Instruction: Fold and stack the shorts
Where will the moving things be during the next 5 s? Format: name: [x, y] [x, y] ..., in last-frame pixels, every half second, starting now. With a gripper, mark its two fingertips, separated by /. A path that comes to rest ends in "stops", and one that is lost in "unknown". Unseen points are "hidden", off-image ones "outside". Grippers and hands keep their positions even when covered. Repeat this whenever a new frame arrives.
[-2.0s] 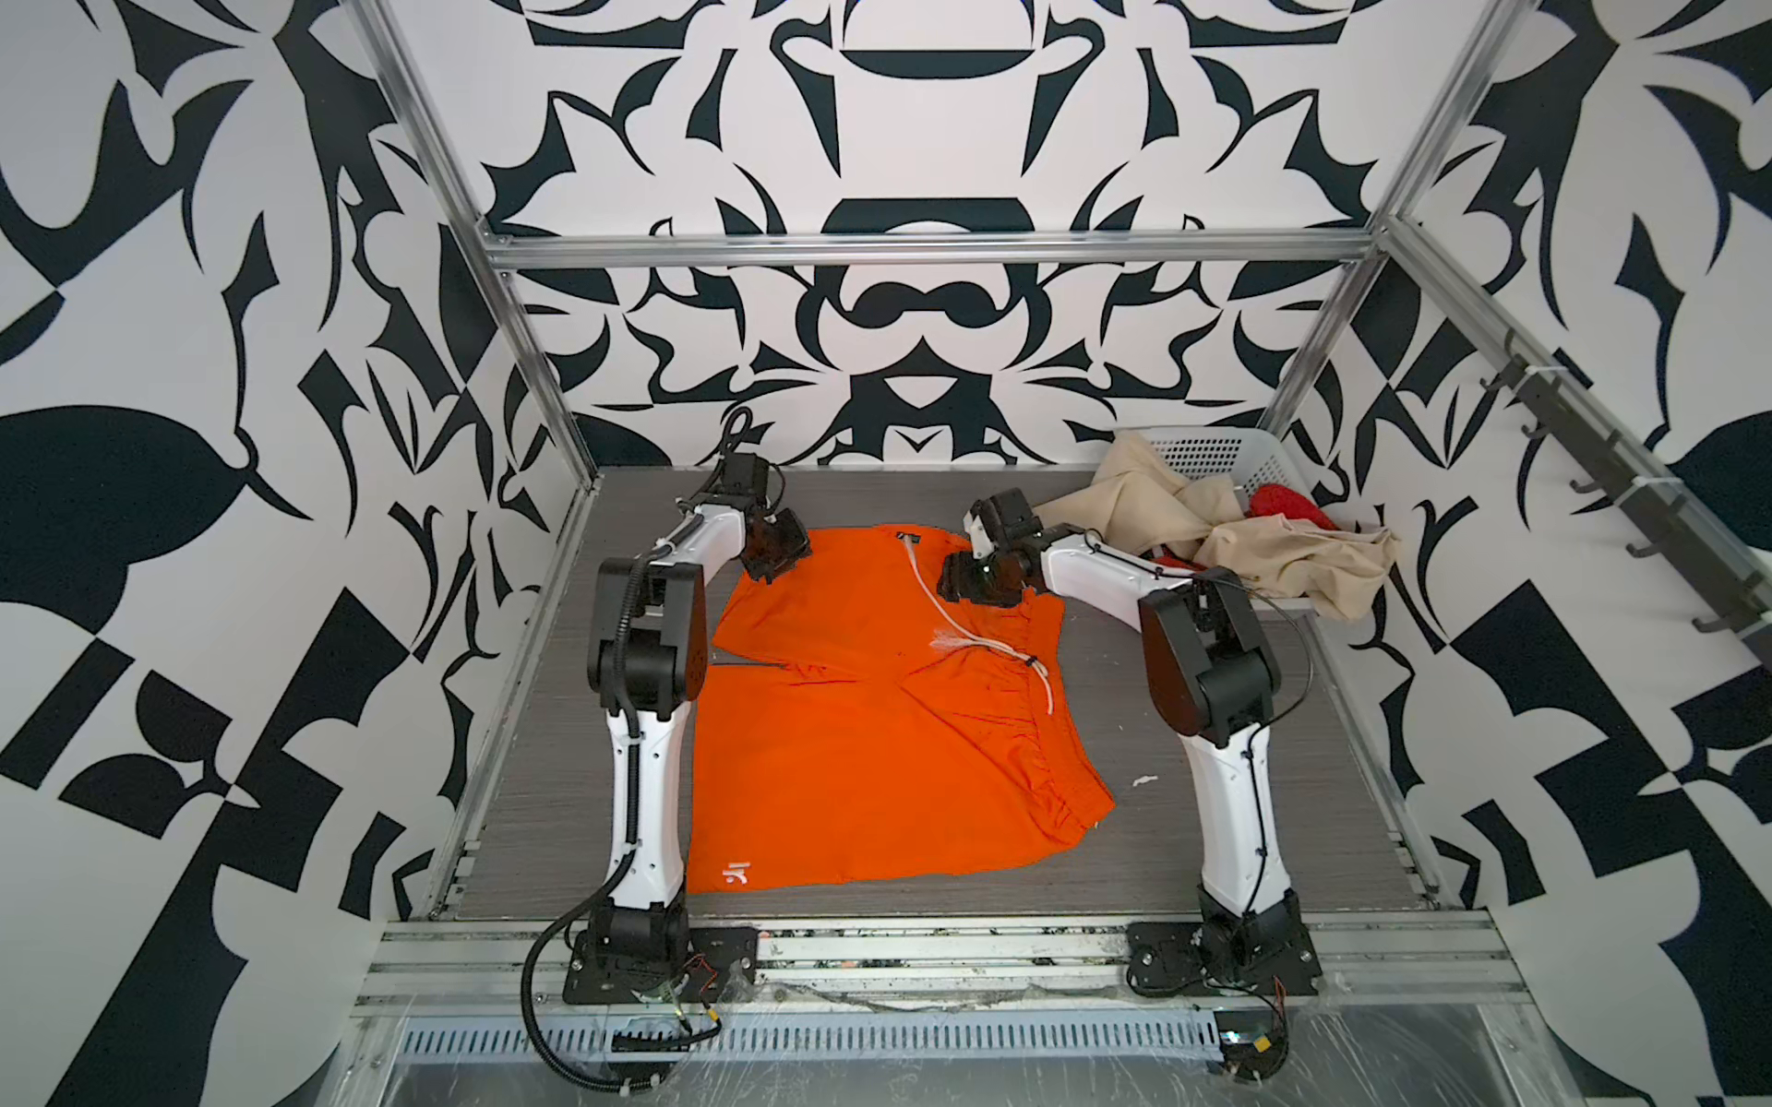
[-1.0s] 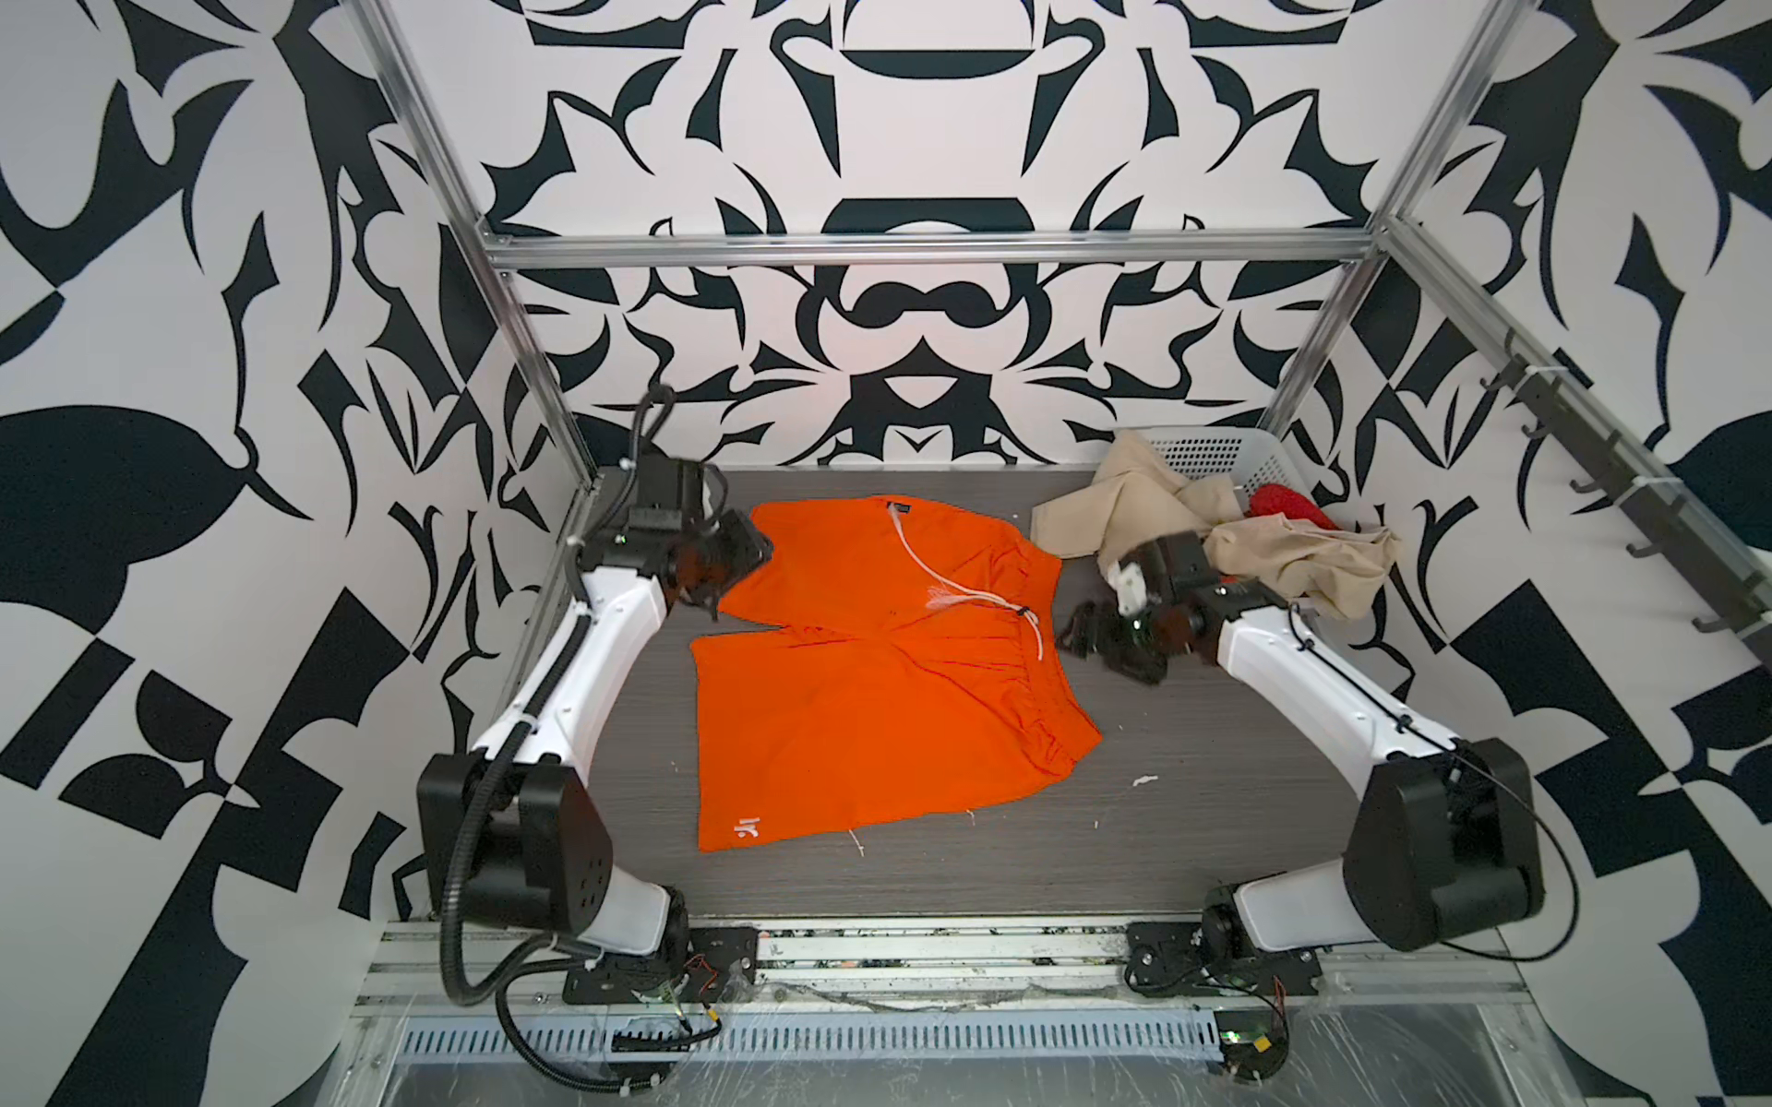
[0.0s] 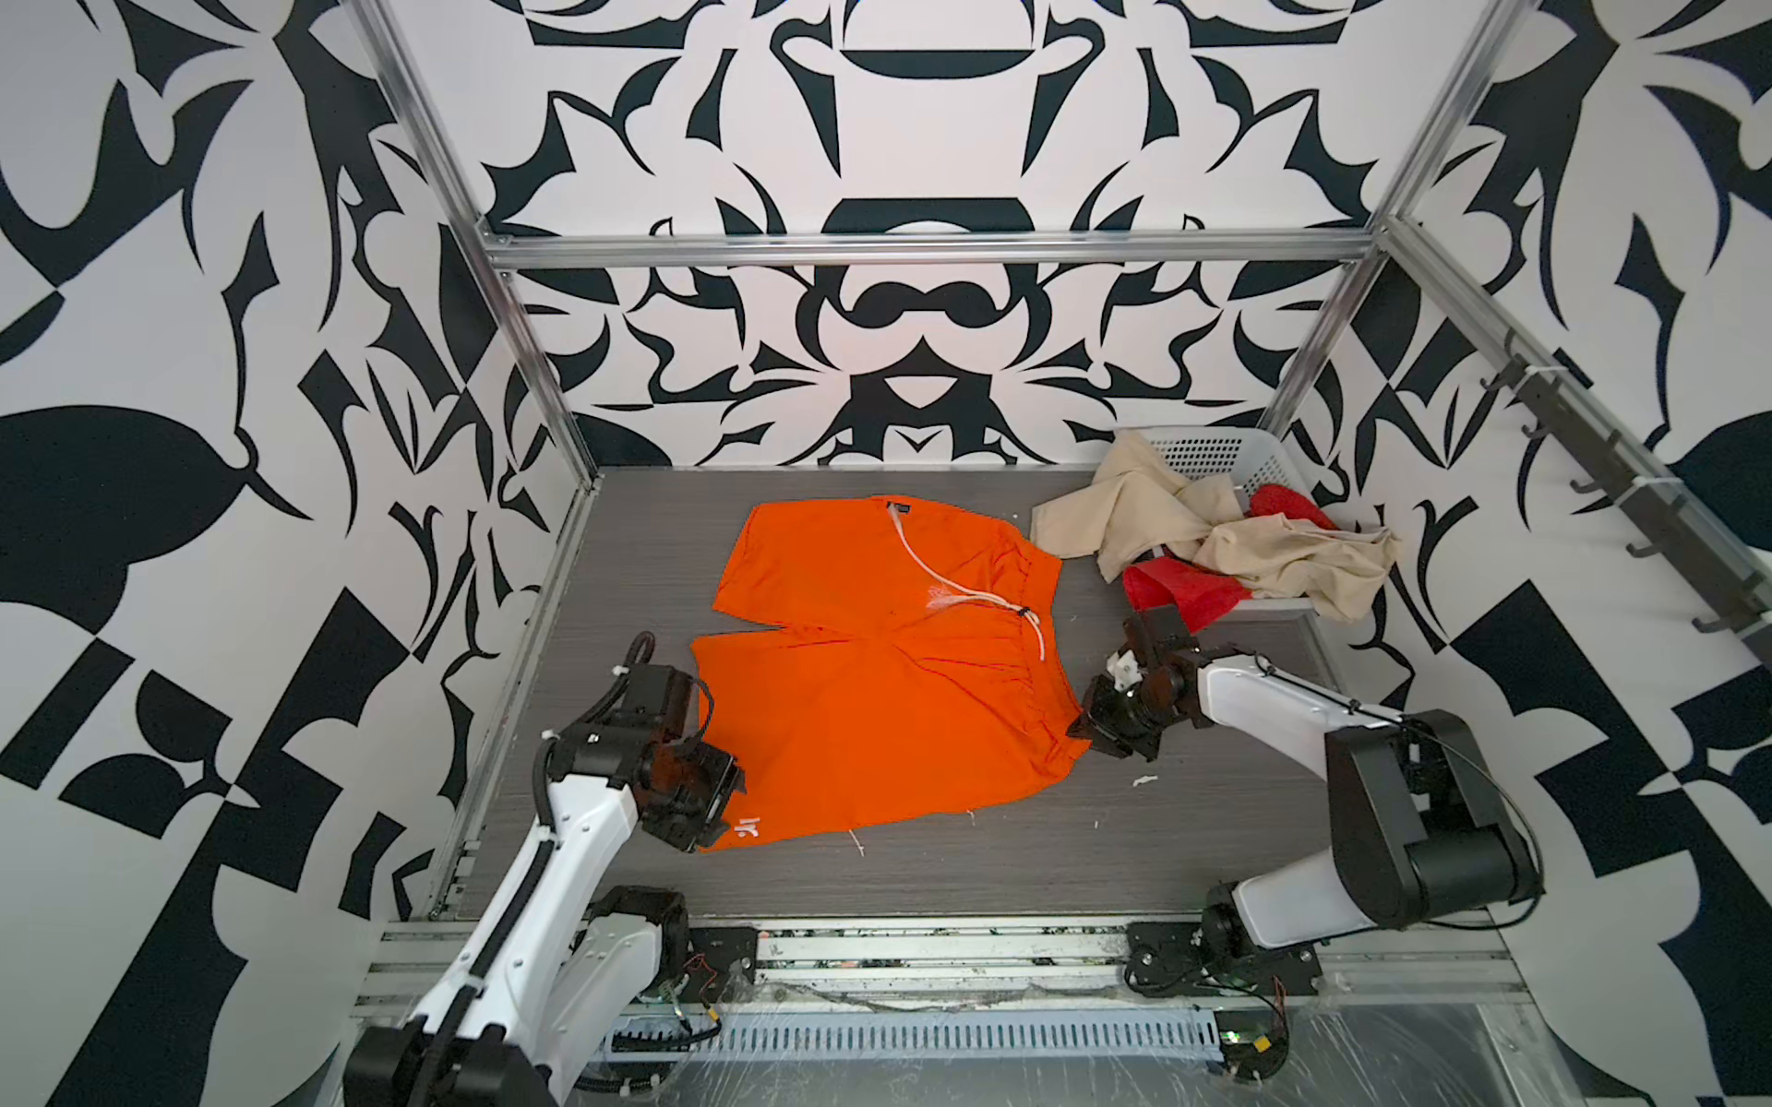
orange shorts: [883, 673] [884, 674] [885, 676] [886, 678] [889, 641] [888, 607] [878, 584] [893, 575] [903, 573] [903, 573] [894, 598]
robot's left gripper: [725, 825]/[741, 792] [704, 878]/[720, 837] [706, 858]/[721, 822] [705, 837]/[705, 836] [664, 760]/[664, 759] [672, 555]/[673, 554] [718, 450]/[719, 450] [751, 447]/[753, 447] [741, 505]/[771, 489] [785, 545]/[805, 531] [774, 611]/[793, 598]
robot's right gripper: [1071, 736]/[1080, 742] [1072, 734]/[1080, 740] [1072, 737]/[1081, 743] [1077, 747]/[1083, 751] [1087, 772]/[1089, 773] [1095, 664]/[1096, 665] [1089, 612]/[1090, 613] [1080, 601]/[1081, 602] [1094, 506]/[1129, 530] [970, 552]/[1005, 562] [967, 622]/[1000, 630]

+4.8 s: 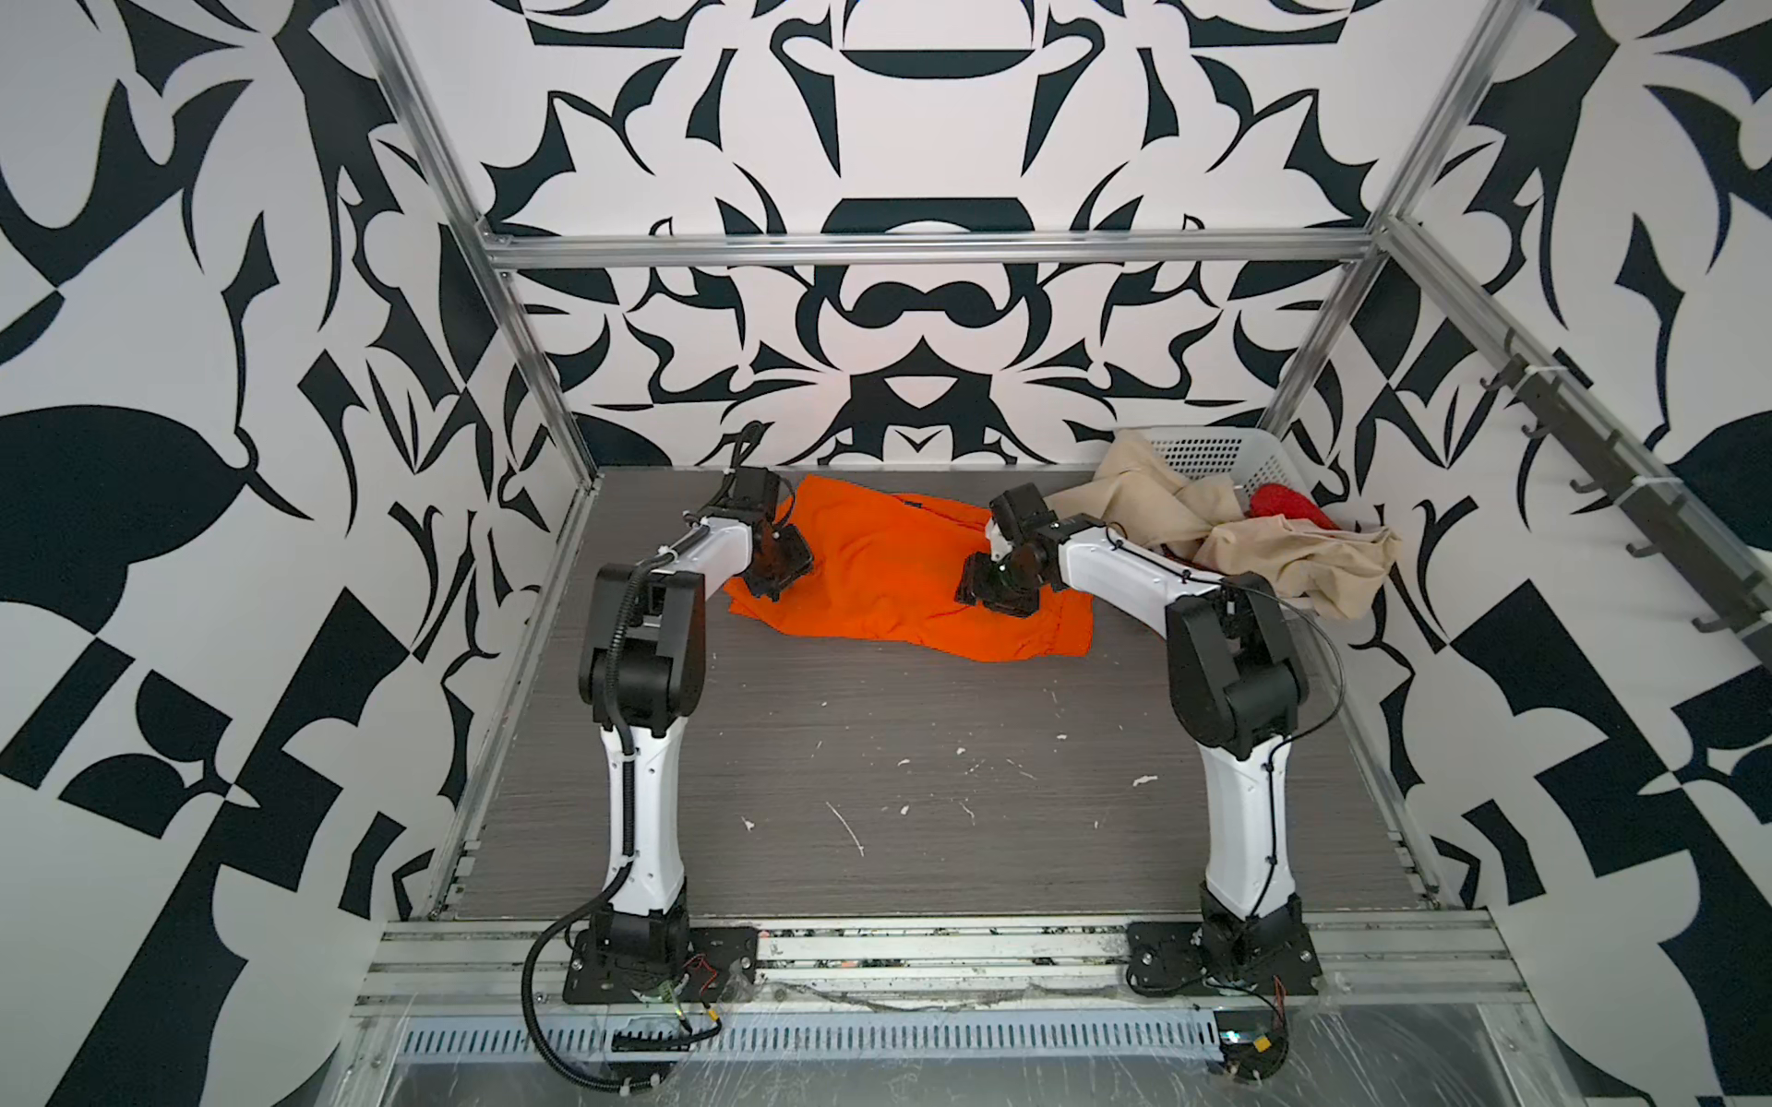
orange shorts: [903, 573] [886, 632] [886, 670] [886, 670] [886, 673] [888, 674] [889, 679] [886, 681] [886, 681] [883, 679] [864, 675]
robot's left gripper: [789, 581]/[806, 568] [748, 690]/[772, 673] [794, 577]/[814, 561] [786, 607]/[807, 593] [769, 596]/[793, 580] [743, 737]/[766, 715] [696, 727]/[722, 701] [902, 611]/[933, 625] [1031, 679]/[1049, 720] [1067, 730]/[1072, 772] [1038, 690]/[1042, 695]
robot's right gripper: [956, 596]/[989, 604] [984, 691]/[1020, 697] [929, 588]/[961, 595] [975, 620]/[1006, 629] [947, 602]/[980, 609] [937, 651]/[969, 659] [978, 666]/[1012, 677] [1112, 602]/[1136, 627] [1133, 667]/[1156, 696] [1128, 683]/[1151, 714] [1107, 686]/[1127, 731]

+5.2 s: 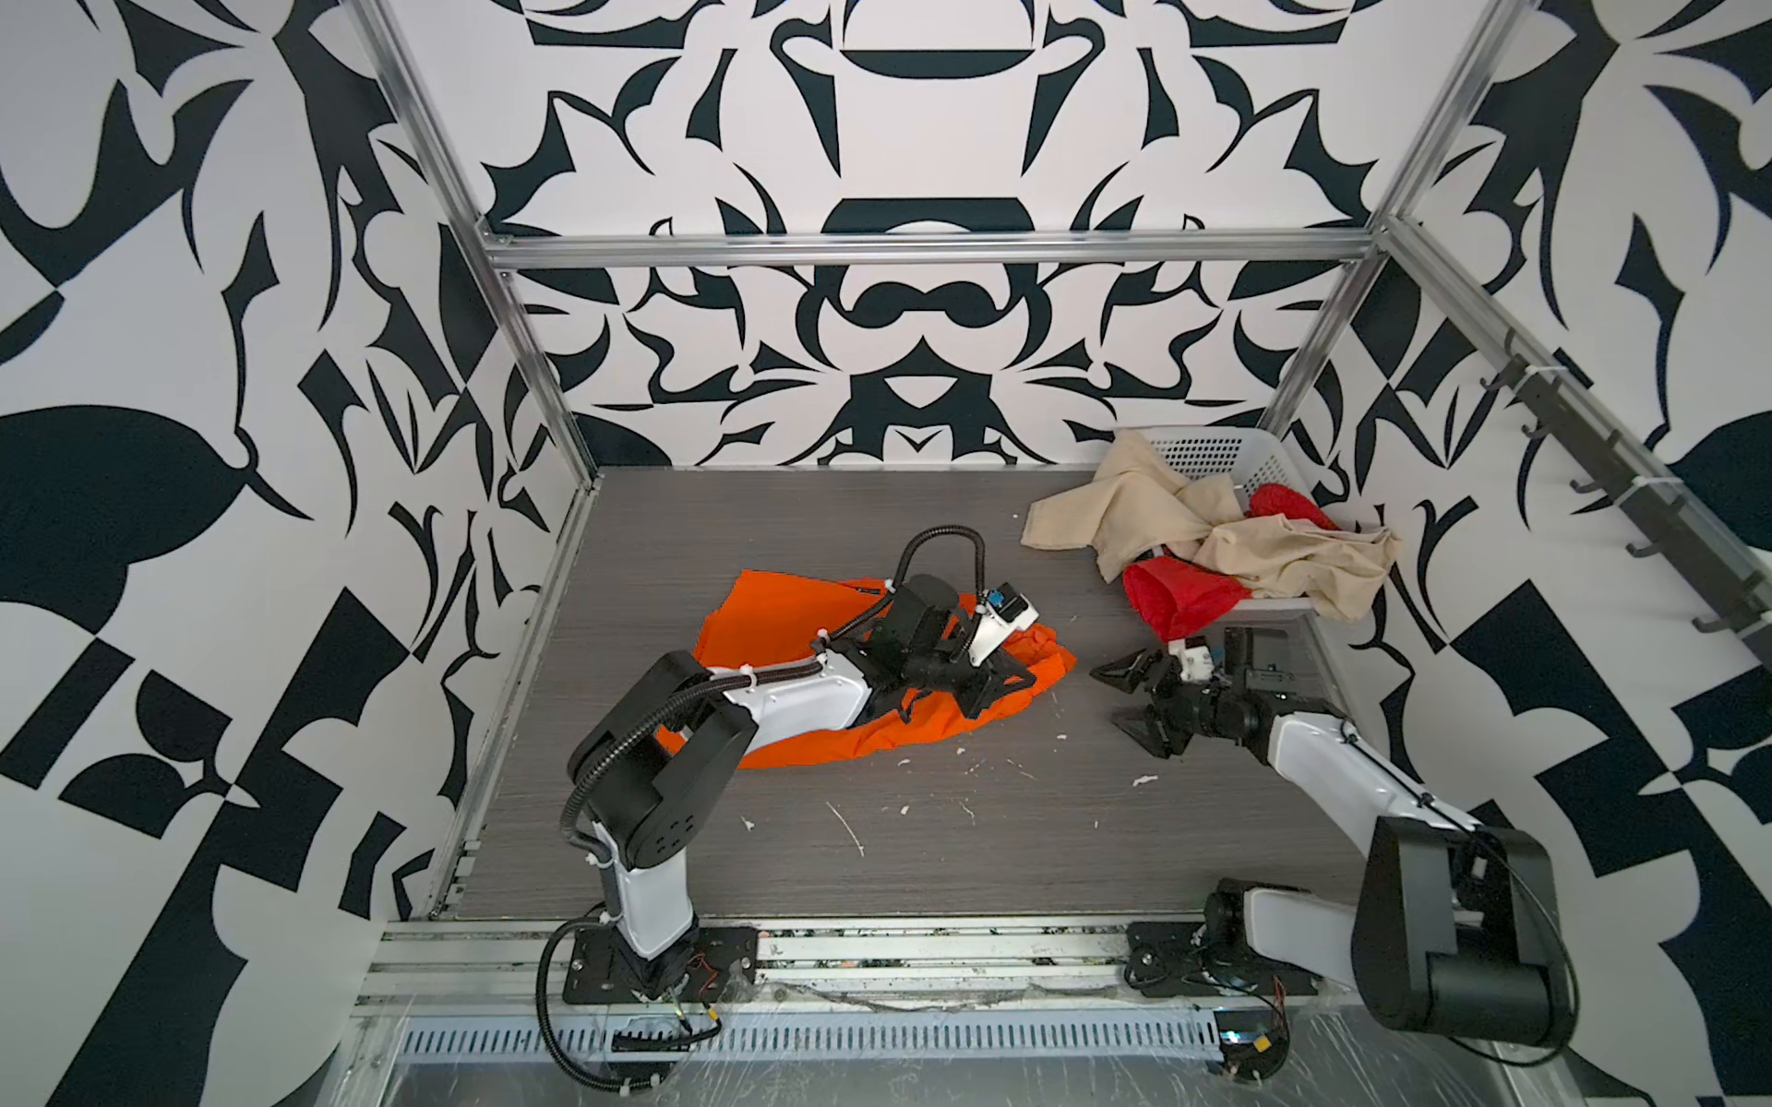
orange shorts: [853, 673] [849, 673] [846, 673] [848, 676] [875, 678] [912, 677] [946, 675] [980, 673] stops
robot's left gripper: [1033, 677]/[1036, 681] [1027, 684]/[1030, 688] [1016, 686]/[1019, 689] [1022, 695]/[1025, 699] [979, 656]/[1008, 682] [819, 646]/[855, 641] [847, 685]/[870, 675] [846, 675]/[870, 663] [852, 632]/[879, 620] [863, 662]/[890, 646] [876, 659]/[885, 653]
robot's right gripper: [1092, 673]/[1110, 717] [1045, 657]/[1057, 704] [1026, 658]/[1035, 706] [1020, 662]/[1029, 712] [1035, 695]/[1038, 700] [1094, 600]/[1097, 601] [1050, 555]/[1053, 554] [929, 634]/[956, 619] [983, 590]/[1024, 588] [904, 635]/[944, 627] [892, 627]/[918, 622]

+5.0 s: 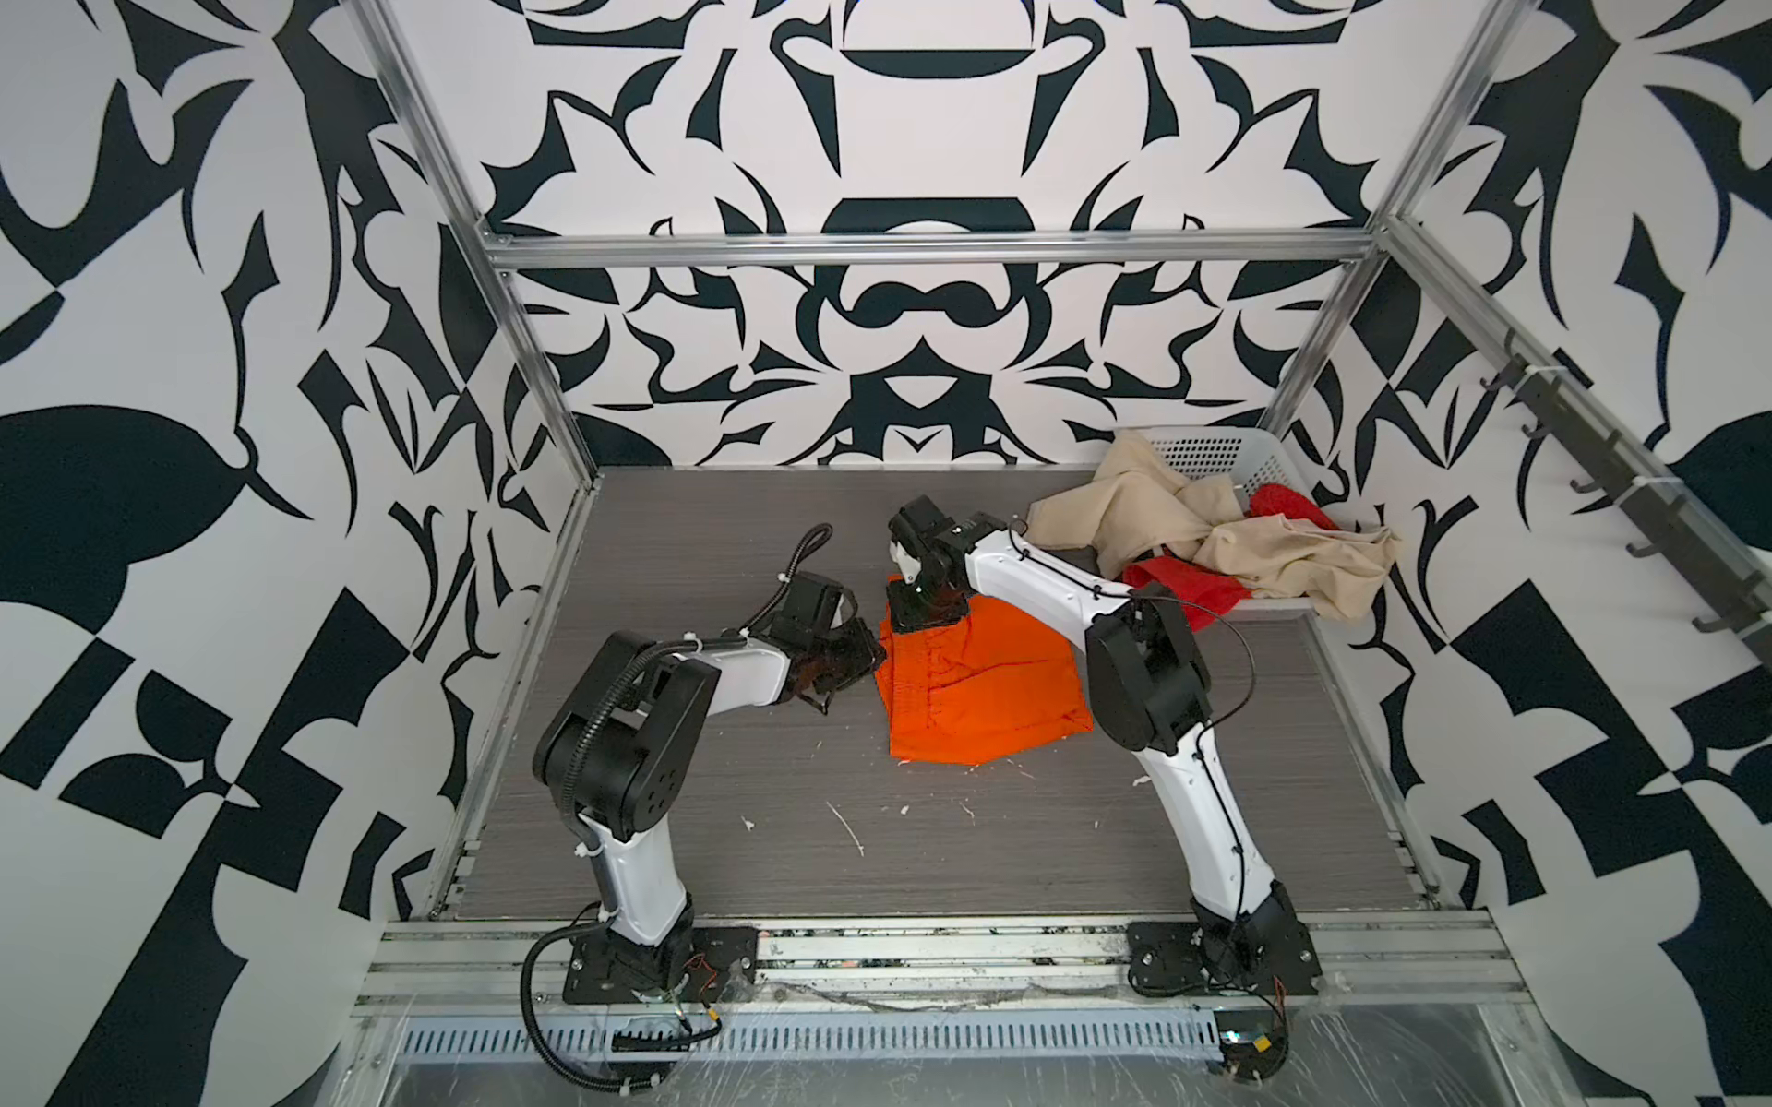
orange shorts: [980, 670] [978, 666] [976, 659] [975, 653] [921, 646] [828, 632] [705, 599] [687, 592] [682, 583] [667, 553] [667, 553]
robot's left gripper: [876, 659]/[885, 653] [879, 655]/[883, 653] [886, 620]/[899, 615] [851, 582]/[886, 572] [944, 654]/[980, 651] [786, 624]/[822, 618] [649, 594]/[685, 580] [675, 565]/[742, 552] [672, 605]/[734, 592] [665, 564]/[723, 548] [692, 509]/[763, 497]
robot's right gripper: [892, 627]/[918, 622] [905, 620]/[906, 620] [899, 623]/[905, 622] [997, 583]/[1027, 586] [1055, 617]/[1088, 625] [1057, 623]/[1091, 631] [1062, 635]/[1097, 644] [1054, 627]/[1094, 639] [1054, 619]/[1095, 631] [1055, 612]/[1096, 625] [1179, 493]/[1251, 504]

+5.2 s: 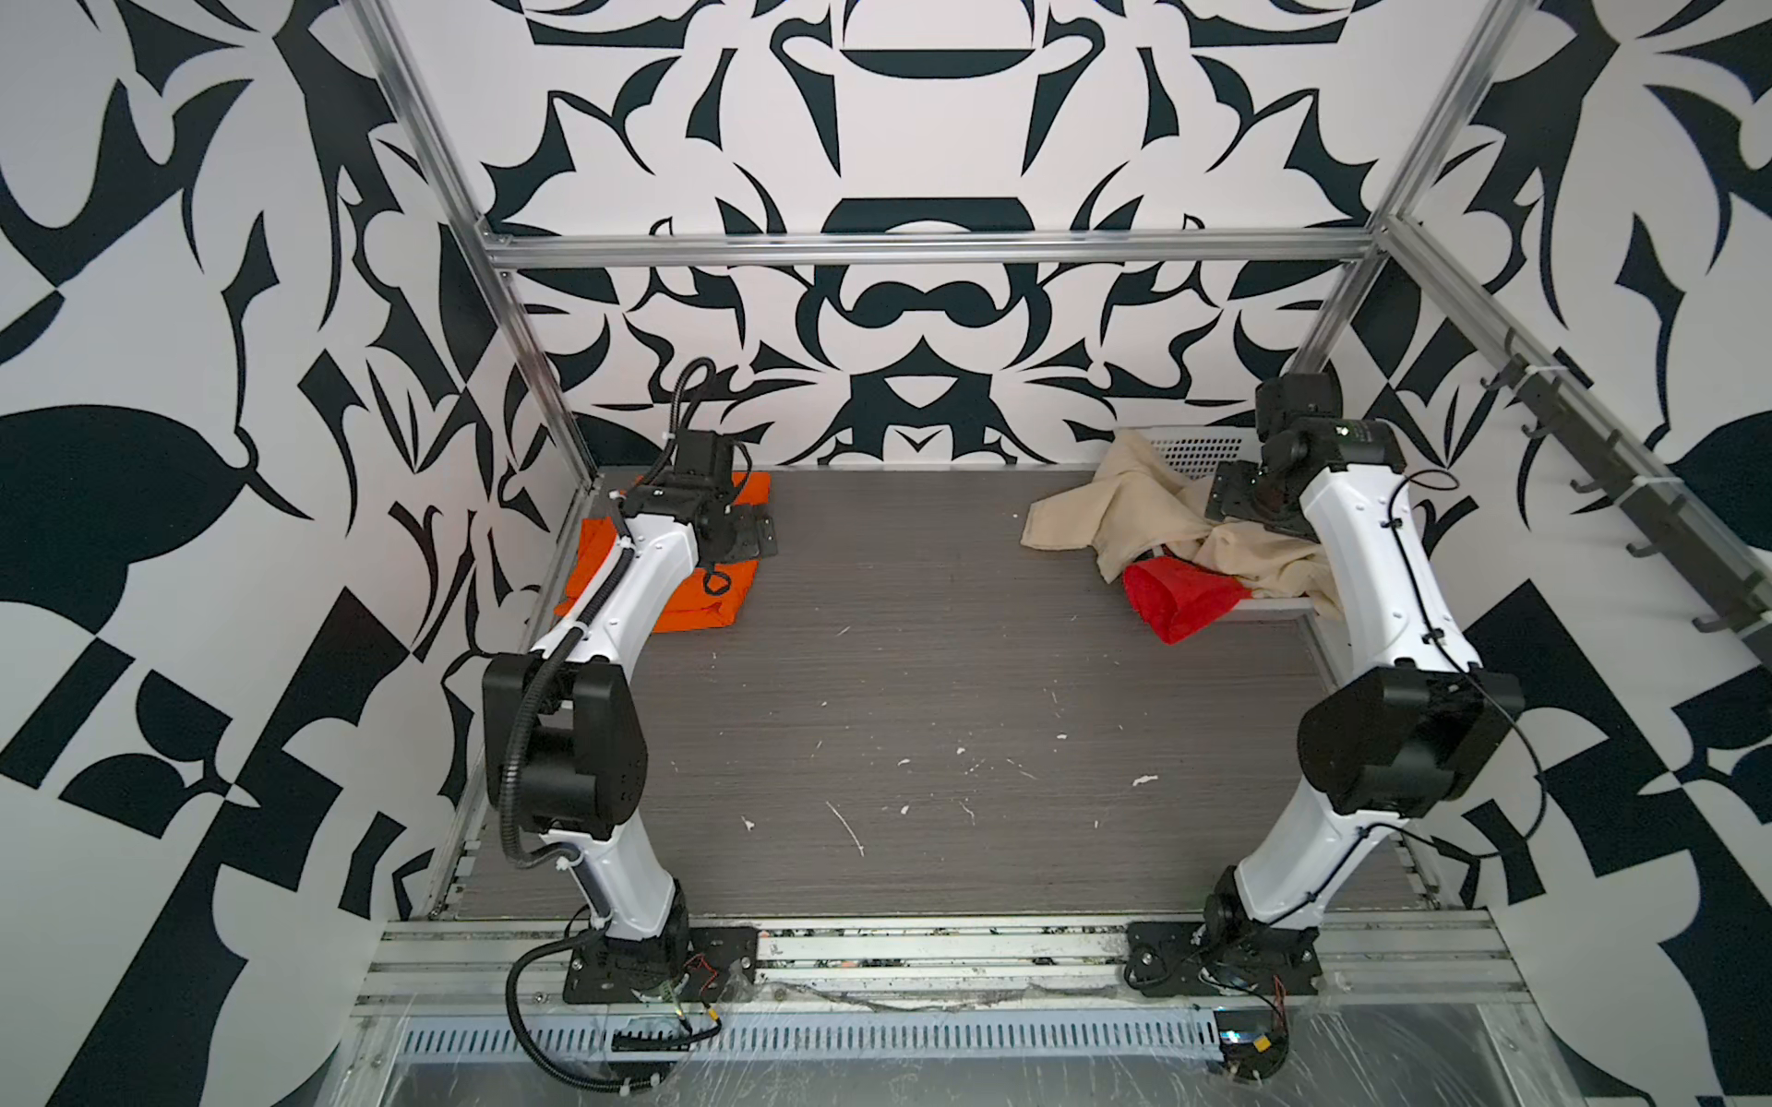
beige shorts: [1213, 531] [1210, 531] [1196, 508] [1180, 472] [984, 593] [900, 670] [886, 695] [891, 689] [936, 639] stops
robot's left gripper: [693, 551]/[761, 538] [705, 571]/[772, 557] [710, 562]/[778, 548] [708, 524]/[777, 508] [702, 541]/[770, 525] [709, 583]/[775, 565] [747, 720]/[797, 680] [783, 735]/[823, 698] [807, 646]/[848, 618] [767, 708]/[801, 673] [765, 724]/[793, 687]
robot's right gripper: [1225, 508]/[1302, 525] [1242, 536]/[1251, 540] [1287, 366]/[1288, 366] [1225, 225]/[1226, 225] [1055, 316]/[1055, 316] [1016, 517]/[1059, 521] [946, 682]/[982, 686] [924, 707]/[962, 717] [945, 661]/[975, 682] [953, 652]/[975, 676] [940, 654]/[954, 675]

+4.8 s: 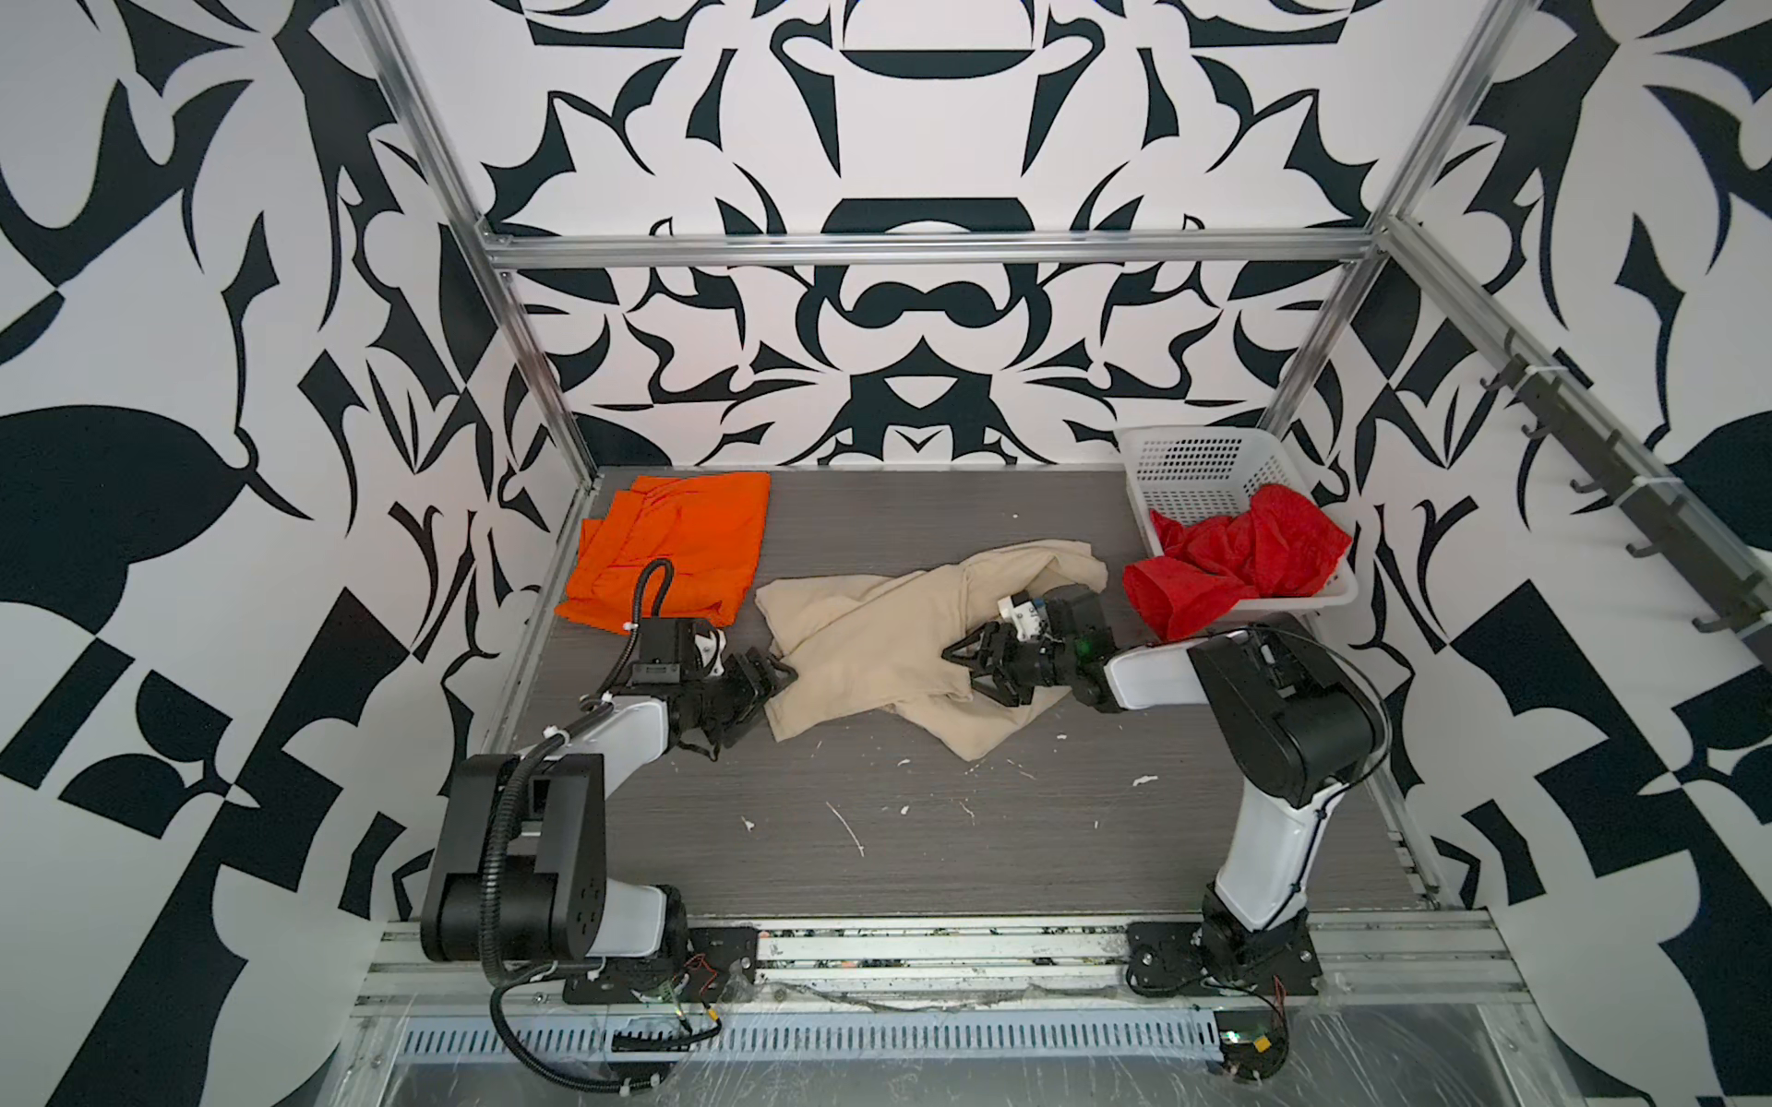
beige shorts: [930, 639] [931, 640] [934, 641] [936, 642] [936, 642] [940, 642] [954, 615] [908, 562] [724, 647] [771, 631] [808, 644]
robot's left gripper: [764, 711]/[794, 675] [773, 722]/[796, 688] [780, 709]/[802, 676] [775, 687]/[796, 658] [797, 706]/[815, 680] [812, 704]/[820, 693] [772, 553]/[774, 552] [716, 404]/[719, 404] [691, 421]/[692, 420] [810, 365]/[817, 363] [765, 509]/[814, 492]
robot's right gripper: [943, 655]/[962, 679] [945, 658]/[947, 662] [953, 654]/[953, 655] [976, 674]/[977, 674] [978, 674]/[979, 675] [980, 665]/[981, 666] [1010, 519]/[1010, 520] [1127, 339]/[1128, 339] [1157, 379]/[1157, 379] [1000, 530]/[1012, 533] [978, 586]/[1006, 590]

